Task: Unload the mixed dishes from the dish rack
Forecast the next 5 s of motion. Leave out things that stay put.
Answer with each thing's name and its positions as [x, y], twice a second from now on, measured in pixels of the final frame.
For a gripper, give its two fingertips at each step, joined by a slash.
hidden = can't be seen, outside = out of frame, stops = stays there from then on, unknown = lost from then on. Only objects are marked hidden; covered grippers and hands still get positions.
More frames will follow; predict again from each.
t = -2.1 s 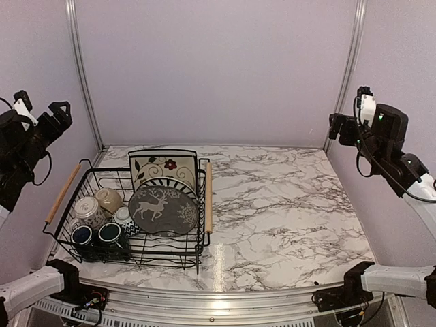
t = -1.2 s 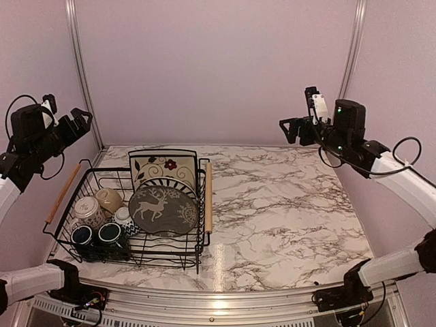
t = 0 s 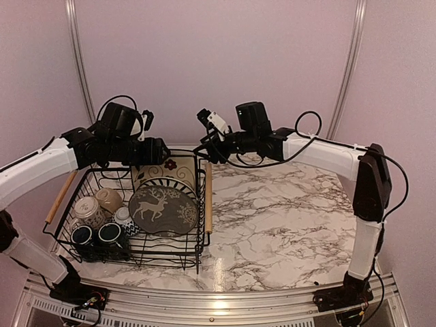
white square plate: [164, 178] [164, 178] [164, 178] [166, 177] [167, 176] [168, 176] [168, 176] [167, 176] [166, 176] [163, 167] [161, 162]
floral square plate: [164, 184] [164, 184] [164, 184] [164, 184] [164, 184] [164, 184] [164, 184] [164, 185] [164, 187] [163, 198] [161, 212]
black and white striped round plate: [166, 200] [166, 200] [166, 200] [166, 200] [166, 200] [166, 200] [166, 200] [166, 200] [166, 200] [166, 206] [163, 219]
grey reindeer plate: [163, 211] [163, 211] [163, 211] [163, 211] [163, 211] [163, 211] [163, 211] [163, 211] [163, 211] [163, 212] [161, 231]
robot's left gripper: [151, 155]/[169, 154] [152, 157]/[172, 157] [133, 149]/[161, 147] [124, 140]/[147, 137] [140, 128]/[154, 133] [179, 135]/[184, 143] [184, 146]/[186, 152] [186, 150]/[187, 154] [185, 150]/[185, 153] [179, 137]/[180, 139] [178, 131]/[178, 132]
robot's right gripper: [194, 153]/[201, 144] [192, 152]/[194, 149] [192, 153]/[192, 152] [194, 149]/[194, 148] [193, 145]/[193, 145] [192, 145]/[193, 145] [192, 147]/[192, 146] [192, 147]/[192, 146] [190, 132]/[197, 122] [193, 141]/[200, 125] [182, 151]/[187, 138]

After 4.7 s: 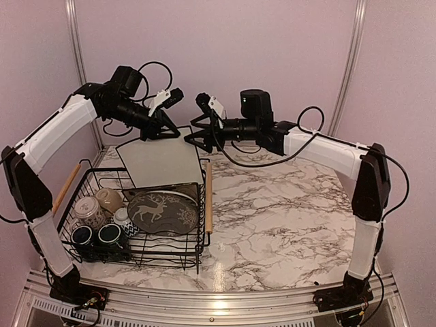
white square plate: [161, 164] [160, 160] [159, 159] [159, 149] [190, 134] [261, 129] [290, 156] [290, 169] [291, 172] stops
floral square plate: [162, 201] [160, 221] stops
black and white striped round plate: [166, 208] [161, 227] stops
grey reindeer plate: [163, 214] [160, 243] stops
robot's left gripper: [179, 133]/[179, 135] [178, 127]/[178, 128] [177, 127]/[177, 129] [136, 81]/[154, 97] [81, 92]/[106, 90] [102, 123]/[126, 121] [112, 134]/[134, 131] [118, 144]/[140, 143] [119, 158]/[142, 160] [113, 162]/[138, 163] [107, 180]/[131, 175]
robot's right gripper: [186, 140]/[192, 125] [181, 152]/[183, 141] [176, 148]/[176, 147] [178, 148]/[178, 147] [187, 115]/[188, 115] [296, 126]/[296, 128] [305, 166]/[305, 167] [304, 170]/[305, 175] [304, 168]/[313, 188] [276, 167]/[295, 172] [195, 180]/[211, 158]

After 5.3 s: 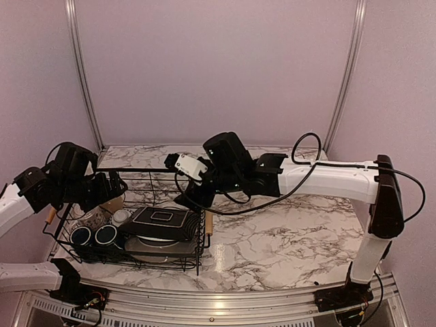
floral square plate: [159, 221] [159, 221] [159, 221] [159, 221] [160, 221] [161, 219] [161, 217] [162, 212] [170, 191] [178, 166] [183, 156]
robot's left gripper: [103, 199]/[127, 187] [99, 205]/[121, 192] [88, 198]/[111, 184] [76, 185]/[99, 170] [75, 185]/[99, 170] [75, 183]/[99, 167] [74, 180]/[99, 164] [72, 175]/[95, 158] [68, 172]/[91, 154] [69, 170]/[92, 152] [71, 169]/[93, 151]
robot's right gripper: [175, 202]/[187, 176] [152, 215]/[162, 189] [134, 231]/[142, 204] [134, 233]/[139, 212] [137, 225]/[140, 208] [153, 219]/[153, 210] [153, 201]/[153, 199] [148, 201]/[148, 199] [155, 176]/[155, 174] [175, 139]/[177, 137] [193, 140]/[195, 140]

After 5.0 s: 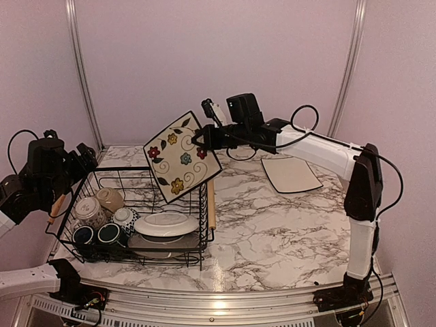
floral square plate: [183, 157] [212, 138] [255, 126] [272, 145] [289, 163] [295, 170] [294, 171] [296, 176] stops
robot's left gripper: [71, 169]/[93, 151] [72, 169]/[94, 151] [75, 169]/[97, 151] [80, 171]/[102, 154] [82, 172]/[104, 155] [82, 173]/[104, 156] [86, 172]/[107, 156] [88, 172]/[110, 156] [93, 173]/[117, 159] [98, 170]/[122, 159] [91, 168]/[116, 157]
robot's right gripper: [193, 140]/[195, 140] [222, 124]/[223, 125] [292, 134]/[292, 135] [310, 160]/[310, 162] [309, 178]/[309, 180] [306, 174]/[306, 180] [299, 162]/[303, 182] [300, 174]/[308, 195] [291, 177]/[304, 195] [240, 160]/[257, 148] [180, 206]/[185, 180]

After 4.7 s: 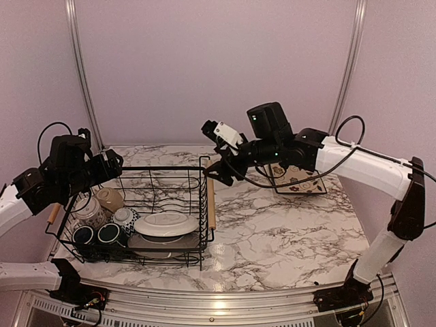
black and white striped round plate: [166, 223] [166, 223] [166, 223] [166, 223] [167, 215] [166, 212] [166, 211] [174, 198] [191, 163] [222, 123] [278, 134]
robot's left gripper: [97, 170]/[122, 159] [88, 167]/[113, 156] [88, 167]/[113, 156] [88, 167]/[113, 156] [88, 167]/[113, 156] [89, 167]/[114, 156] [88, 166]/[112, 155] [87, 166]/[112, 155] [84, 165]/[108, 153] [83, 162]/[107, 149] [94, 163]/[118, 151]
robot's right gripper: [204, 174]/[215, 153] [166, 217]/[168, 189] [156, 244]/[155, 215] [156, 240]/[155, 214] [161, 224]/[162, 211] [163, 208]/[163, 201] [161, 209]/[162, 205] [163, 198]/[163, 194] [166, 172]/[167, 168] [228, 112]/[231, 112] [302, 140]/[303, 142]

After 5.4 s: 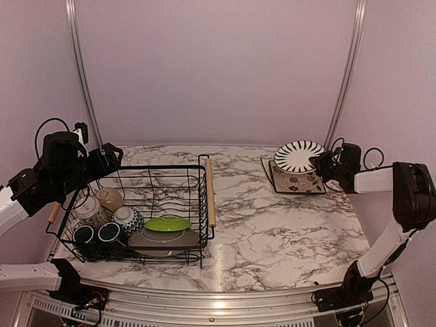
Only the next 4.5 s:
black and white striped round plate: [300, 157] [299, 166] [298, 170] stops
robot's left gripper: [98, 163]/[122, 152] [101, 165]/[124, 153] [108, 167]/[133, 158] [122, 182]/[147, 179] [129, 205]/[154, 202] [134, 216]/[156, 216] [135, 220]/[159, 220] [125, 196]/[143, 194] [125, 225]/[142, 221] [126, 243]/[149, 235]
robot's right gripper: [309, 158]/[310, 160] [308, 171]/[308, 173] [305, 165]/[310, 175] [313, 154]/[327, 170] [273, 148]/[293, 149] [187, 193]/[195, 166] [164, 228]/[163, 199] [157, 231]/[157, 203] stops

